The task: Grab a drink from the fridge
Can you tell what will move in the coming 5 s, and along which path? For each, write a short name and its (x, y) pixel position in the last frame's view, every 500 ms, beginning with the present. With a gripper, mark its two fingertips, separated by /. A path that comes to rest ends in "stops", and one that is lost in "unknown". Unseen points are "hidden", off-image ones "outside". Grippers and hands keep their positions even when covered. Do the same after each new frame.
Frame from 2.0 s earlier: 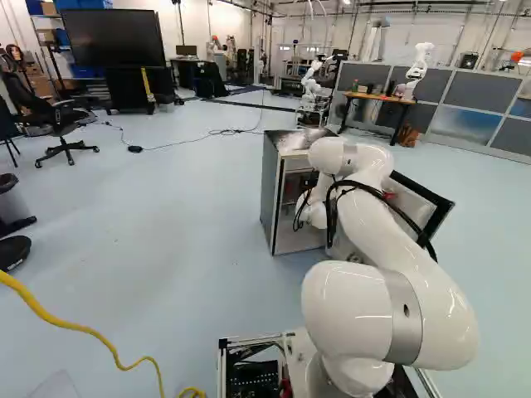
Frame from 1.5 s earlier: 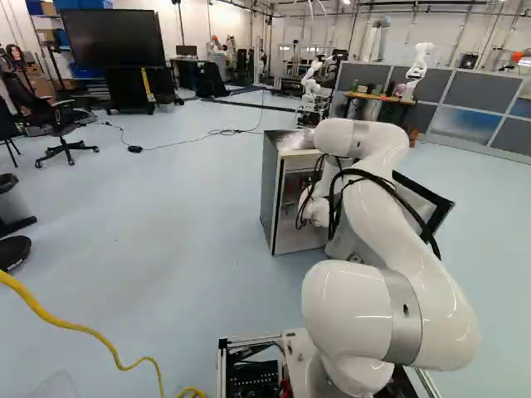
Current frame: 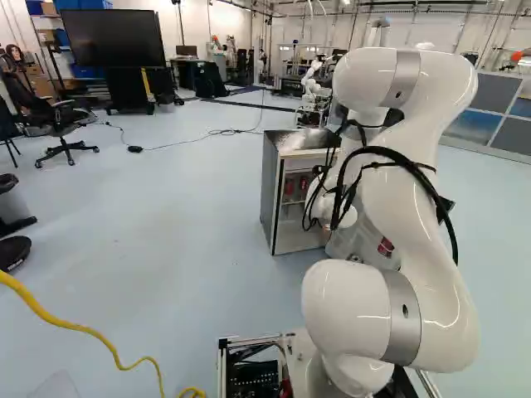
red soda can: hidden hidden (324, 176) (325, 169) (325, 161) (324, 152) (322, 143) (320, 139) (316, 138) (313, 138) (312, 139)
robot's right gripper: (314, 186)/(323, 187) (316, 180)/(326, 181) (318, 173)/(328, 174) (319, 165)/(329, 166) (320, 157)/(330, 158) (320, 147)/(330, 148) (318, 137)/(329, 138) (315, 135)/(325, 135) (312, 135)/(322, 136) (310, 136)/(319, 136) (307, 134)/(316, 135)

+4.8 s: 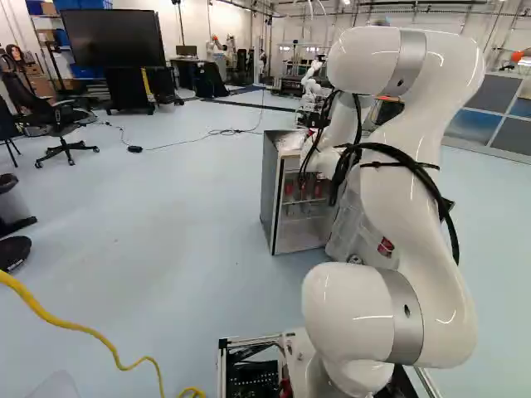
robot's right gripper: (308, 135)/(317, 135) (307, 134)/(316, 134) (307, 135)/(316, 135) (305, 135)/(318, 136) (300, 133)/(327, 134) (308, 132)/(337, 133) (321, 135)/(350, 137) (333, 138)/(364, 141) (346, 142)/(378, 146) (359, 147)/(393, 152) (371, 151)/(407, 157)

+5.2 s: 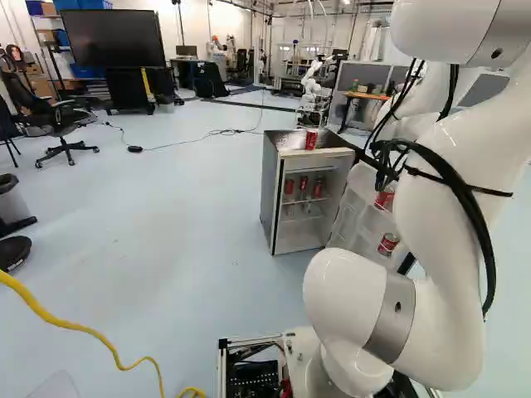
robot's right gripper: (376, 152)/(412, 159) (389, 150)/(426, 159) (398, 151)/(435, 161) (401, 158)/(436, 170) (402, 163)/(436, 178) (402, 167)/(434, 183) (402, 173)/(432, 190) (402, 178)/(432, 195) (400, 180)/(430, 197) (398, 183)/(428, 200) (397, 184)/(427, 202)

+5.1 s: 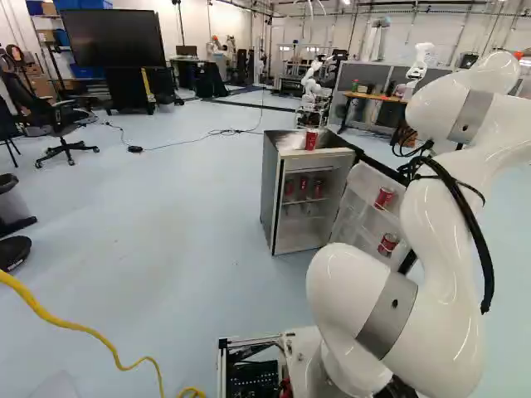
black mini fridge door: (383, 218) (380, 219) (373, 220) (364, 221) (356, 222) (350, 222) (343, 223) (336, 223) (331, 223) (326, 223) (324, 222)
robot's right gripper: (397, 184)/(427, 202) (395, 186)/(425, 204) (390, 187)/(420, 206) (384, 189)/(415, 208) (378, 191)/(410, 210) (372, 193)/(403, 212) (364, 196)/(396, 214) (356, 198)/(388, 217) (346, 201)/(379, 219) (336, 203)/(369, 220) (327, 202)/(360, 217)

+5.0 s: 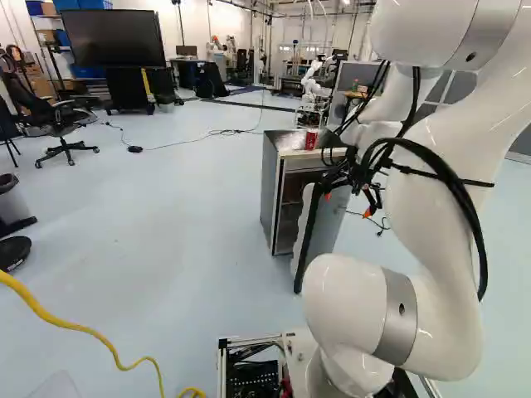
black mini fridge door: (324, 222) (321, 221) (320, 220) (319, 217) (318, 216) (317, 214) (317, 213) (317, 213) (316, 210) stops
robot's right gripper: (327, 202)/(360, 217) (319, 197)/(352, 211) (311, 192)/(343, 203) (304, 184)/(336, 194) (304, 176)/(335, 185) (304, 175)/(335, 184) (303, 174)/(334, 181) (301, 173)/(330, 178) (300, 172)/(329, 177) (299, 168)/(328, 172) (296, 167)/(325, 170)

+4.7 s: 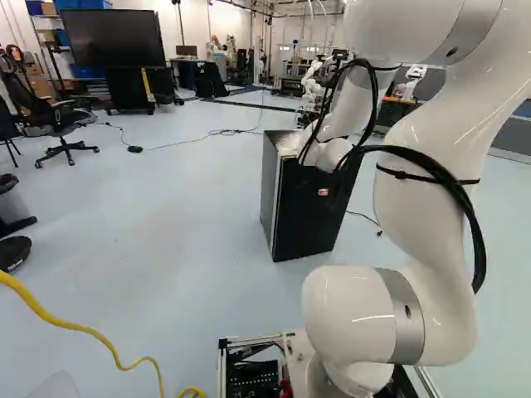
robot's right gripper: (298, 167)/(327, 170) (295, 166)/(323, 169) (292, 166)/(320, 168) (291, 168)/(319, 170) (291, 168)/(319, 170) (293, 162)/(321, 164) (295, 149)/(325, 151) (294, 140)/(323, 142) (295, 136)/(322, 138) (295, 133)/(321, 135) (298, 132)/(318, 134)

